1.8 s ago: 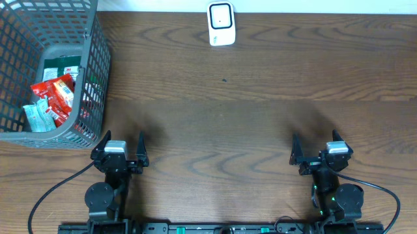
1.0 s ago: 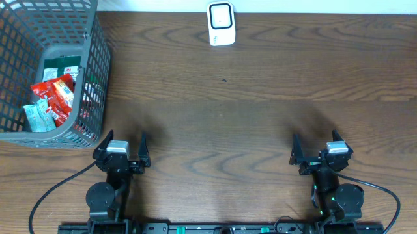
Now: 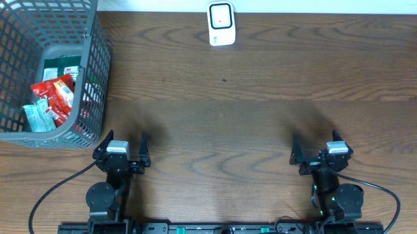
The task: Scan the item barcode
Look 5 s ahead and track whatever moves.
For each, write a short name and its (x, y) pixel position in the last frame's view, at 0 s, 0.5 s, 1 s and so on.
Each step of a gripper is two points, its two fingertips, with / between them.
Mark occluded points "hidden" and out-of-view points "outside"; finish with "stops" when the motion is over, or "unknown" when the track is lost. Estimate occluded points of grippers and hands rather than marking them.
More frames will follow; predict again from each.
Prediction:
robot's left gripper: (114, 131)/(143, 133) (114, 131)/(143, 133) (114, 131)/(143, 133) (105, 131)/(136, 132) (10, 82)/(59, 66) outside/(22, 26) (25, 71)/(51, 55) (13, 73)/(40, 54) (24, 97)/(56, 70) (45, 93)/(70, 73) (61, 99)/(77, 87)
robot's right gripper: (295, 135)/(331, 131) (295, 135)/(331, 131) (296, 134)/(331, 131) (299, 133)/(337, 127) (309, 85)/(351, 79) (284, 82)/(317, 77) (283, 89)/(316, 85) (280, 92)/(312, 89) stops

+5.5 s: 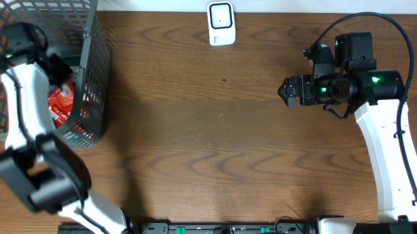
small orange box: (63, 84) (75, 52) (198, 85) (247, 109) (261, 121) stops
robot's left gripper: (53, 82)/(59, 77) (50, 62)/(58, 57) (203, 80)/(211, 80) (259, 116)/(265, 118) (251, 115)/(275, 122) (202, 61)/(233, 66) (15, 62)/(48, 41) (28, 65)/(63, 52) (42, 76)/(75, 66) (77, 90)/(104, 84) (83, 93)/(105, 87)
robot's right gripper: (280, 91)/(311, 88) (291, 81)/(321, 81) (313, 83)/(342, 89) (314, 84)/(344, 90) (314, 84)/(344, 90) (310, 84)/(338, 95) (278, 92)/(309, 99) (258, 104)/(288, 111) (254, 106)/(283, 112) (258, 105)/(288, 111) (258, 103)/(287, 110)

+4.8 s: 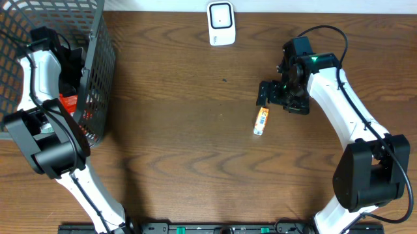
small orange box: (261, 121) (261, 121) (261, 121) (261, 121) (261, 121) (261, 121) (261, 121) (261, 121) (261, 121) (261, 121) (272, 119)
jar with green lid: hidden hidden (61, 79) (53, 63) (119, 73) (218, 98) (228, 106) (236, 112) stops
robot's left gripper: (84, 91)/(104, 86) (86, 95)/(104, 90) (55, 82)/(75, 74) (11, 47)/(38, 37) (106, 59)/(132, 55) (220, 97)/(240, 100) (229, 106)/(249, 110) (216, 78)/(246, 80) (170, 82)/(201, 83) stops
robot's right gripper: (258, 103)/(287, 110) (258, 103)/(287, 110) (258, 103)/(287, 109) (274, 87)/(304, 96) (316, 76)/(347, 90) (311, 89)/(342, 102) (300, 106)/(330, 118) (281, 108)/(310, 116) (255, 114)/(281, 119) (253, 120)/(271, 124) (259, 121)/(265, 123)

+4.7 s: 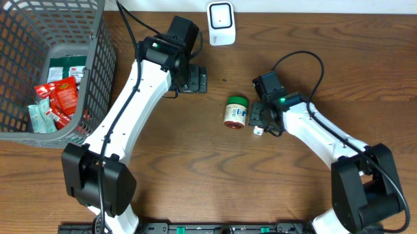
small orange box: (261, 121) (280, 117) (298, 114) (317, 110) (317, 110) (317, 110) (317, 110) (317, 110) hidden hidden hidden
jar with green lid: (236, 112) (236, 112) (236, 112) (236, 112) (236, 112) (235, 112) (239, 111) (261, 107) (274, 113) (284, 117) (284, 117)
robot's right gripper: (253, 118)/(268, 122) (273, 118)/(275, 118) (315, 104)/(320, 104) (316, 111)/(327, 110) (297, 78)/(322, 80) (221, 102)/(250, 101) (225, 113)/(242, 115) (260, 105)/(277, 106) (272, 117)/(289, 116) (268, 115)/(295, 113) (267, 88)/(300, 86)

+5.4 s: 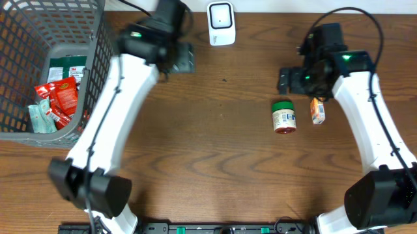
narrow red sachet: (68, 123) (68, 123) (68, 123) (68, 123) (67, 121) (66, 117) hidden (166, 85) (254, 113) stops
robot's left gripper: (157, 61)/(184, 60) (7, 77)/(33, 54) (42, 110)/(62, 93) (60, 126)/(77, 109) (70, 128)/(79, 119) (44, 96)/(45, 95) (40, 56)/(41, 55) (194, 82)/(195, 81) (255, 110)/(256, 110) (255, 110)/(256, 110) (249, 109)/(260, 111)
robot's right gripper: (279, 86)/(312, 89) (297, 83)/(329, 90) (297, 84)/(329, 91) (297, 84)/(329, 91) (297, 84)/(329, 91) (297, 85)/(329, 92) (297, 76)/(329, 83) (307, 77)/(340, 84) (317, 78)/(350, 87) stops

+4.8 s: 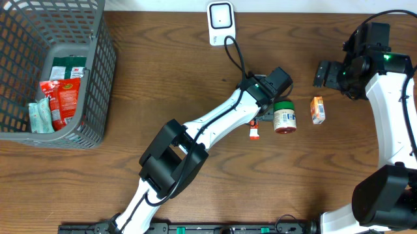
robot's left gripper: (246, 111)/(263, 112) (254, 117)/(255, 117) (258, 129)/(259, 129) (254, 113)/(255, 113) (241, 116)/(242, 116) (243, 117)/(244, 117) (246, 119)/(247, 119) (249, 118)/(251, 118) (245, 111)/(246, 111) (247, 110)/(248, 110) (249, 109)/(250, 109)

